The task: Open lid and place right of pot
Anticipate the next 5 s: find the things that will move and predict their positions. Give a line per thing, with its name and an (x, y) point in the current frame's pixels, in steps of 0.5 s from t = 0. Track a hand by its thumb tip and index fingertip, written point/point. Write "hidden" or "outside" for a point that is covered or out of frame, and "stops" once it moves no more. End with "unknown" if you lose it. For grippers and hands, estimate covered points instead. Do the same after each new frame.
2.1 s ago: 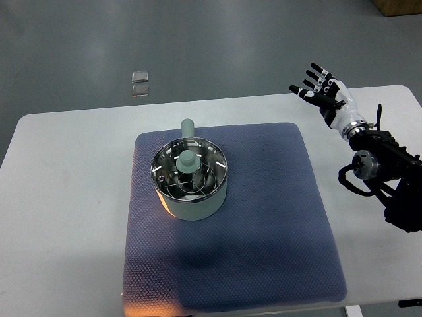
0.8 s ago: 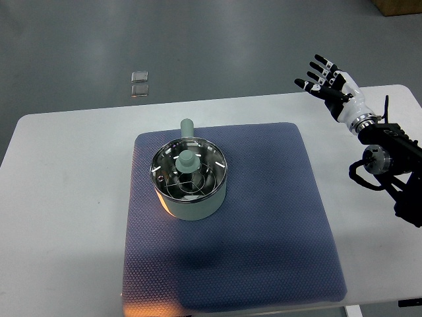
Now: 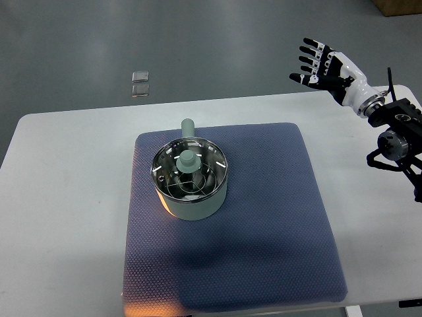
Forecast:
white and black robot hand: (290, 76)/(301, 67) (265, 96)/(269, 65) (243, 121)/(216, 75) (231, 133)/(196, 97) (218, 145)/(176, 119) (206, 155)/(160, 139) (196, 157)/(159, 148) (196, 160)/(162, 155) (196, 161)/(165, 157) (195, 161)/(168, 158) (196, 162)/(171, 159)

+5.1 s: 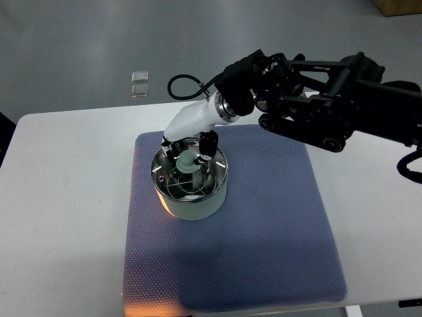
glass lid with green knob: (189, 168) (190, 167) (190, 167) (190, 163) (188, 160) (189, 157) (205, 145) (238, 133) (261, 139) (259, 162) (258, 165)
white and black robot hand: (196, 162)/(171, 160) (196, 160)/(174, 160) (196, 158)/(177, 160) (196, 152)/(179, 154) (195, 148)/(179, 150) (196, 145)/(179, 148) (212, 133)/(195, 135) (245, 122)/(229, 123) (267, 130)/(252, 130) (264, 154)/(249, 153) (269, 145)/(244, 130)

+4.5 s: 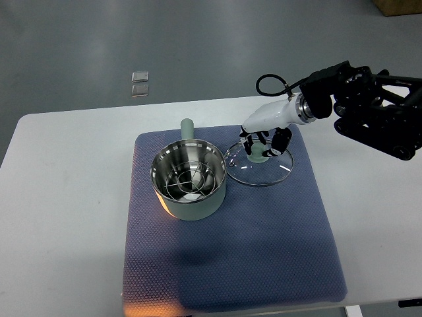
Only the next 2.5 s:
white and black robot hand: (264, 154)/(249, 153) (269, 145)/(244, 130) (275, 137)/(238, 107) (275, 108)/(254, 82) (273, 73)/(276, 57) (272, 52)/(289, 42)

